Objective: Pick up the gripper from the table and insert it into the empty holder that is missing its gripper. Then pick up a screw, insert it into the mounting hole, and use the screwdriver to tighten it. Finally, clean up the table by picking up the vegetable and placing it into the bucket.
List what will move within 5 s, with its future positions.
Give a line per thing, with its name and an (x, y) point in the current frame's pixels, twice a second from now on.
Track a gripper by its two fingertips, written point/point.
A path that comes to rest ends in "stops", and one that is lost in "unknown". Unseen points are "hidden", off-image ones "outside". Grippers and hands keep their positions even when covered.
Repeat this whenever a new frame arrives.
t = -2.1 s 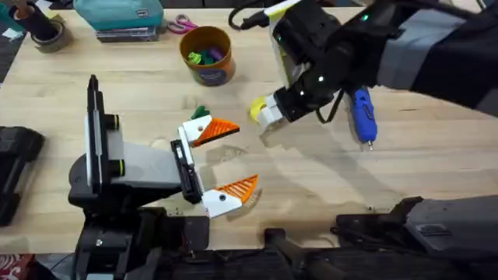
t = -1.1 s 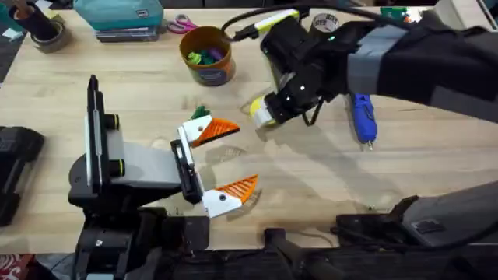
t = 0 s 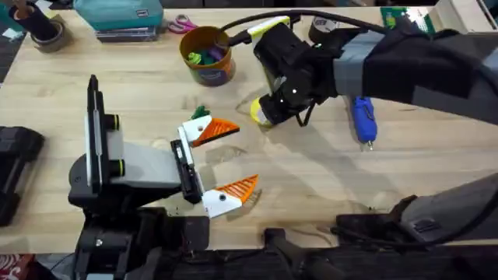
right gripper: (266, 117)/(271, 111) (268, 115)/(270, 113) (276, 89)/(279, 86) (278, 73)/(282, 70) (272, 74)/(275, 71) (259, 82)/(262, 79) (234, 99)/(237, 97) (209, 117)/(212, 115) (202, 123)/(205, 121) stops

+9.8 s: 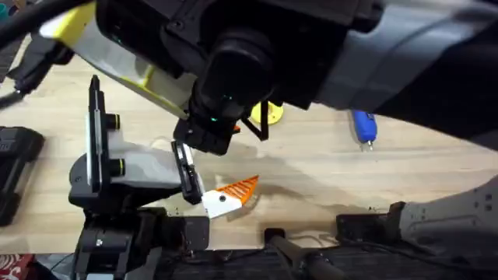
right gripper: (199, 130)/(202, 128) (199, 130)/(202, 128) (199, 130)/(202, 127) (199, 129)/(203, 126) (199, 130)/(204, 125) (197, 133)/(206, 121) (194, 137)/(210, 113) (192, 141)/(213, 104) (196, 137)/(224, 82) (242, 142)/(259, 89) (274, 150)/(280, 102)

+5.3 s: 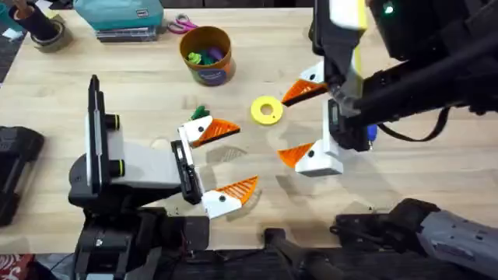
blue electric screwdriver: (362, 110) (362, 110) (362, 110) (362, 110) (362, 110) (362, 110) (362, 110) (362, 111) (365, 98) (373, 45) hidden
small black screw: (201, 128) (203, 137) (206, 145) (208, 152) stops
left gripper: (240, 130)/(258, 176) (243, 137)/(255, 167) (247, 144)/(252, 159) (249, 149)/(249, 152) stops
right gripper: (277, 151)/(282, 103) (304, 132)/(326, 96) (330, 113)/(369, 88) (353, 96)/(406, 81) (360, 89)/(412, 76) (344, 95)/(388, 85) (335, 105)/(375, 96) (336, 108)/(372, 100) (352, 93)/(371, 89) (360, 39)/(381, 36) outside

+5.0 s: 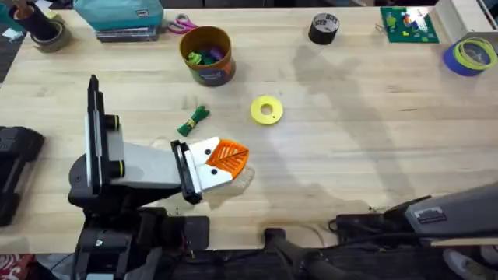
blue electric screwdriver: hidden hidden hidden (216, 6) (193, 27) (186, 45) (180, 60) (180, 63) (179, 67) (178, 70) (176, 71)
right gripper: outside outside outside outside outside outside (152, 35)/(161, 9) (157, 55)/(162, 22) (162, 75)/(163, 36) (165, 91)/(163, 47) (163, 92)/(162, 52)

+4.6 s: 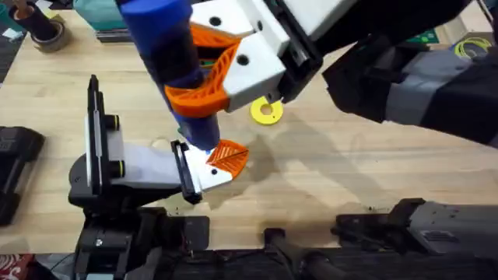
blue electric screwdriver: (178, 69) (176, 72) (174, 75) (175, 79) (176, 81) (176, 83) (177, 84) (176, 85) (176, 85) (176, 85) (201, 27)
right gripper: (165, 91)/(163, 47) (163, 93)/(161, 53) (161, 96)/(160, 57) (164, 101)/(161, 61) (164, 103)/(162, 63) (165, 105)/(162, 64) (165, 106)/(163, 65) (164, 105)/(162, 65) (164, 105)/(162, 65) (164, 105)/(162, 65) (171, 0)/(175, 0)

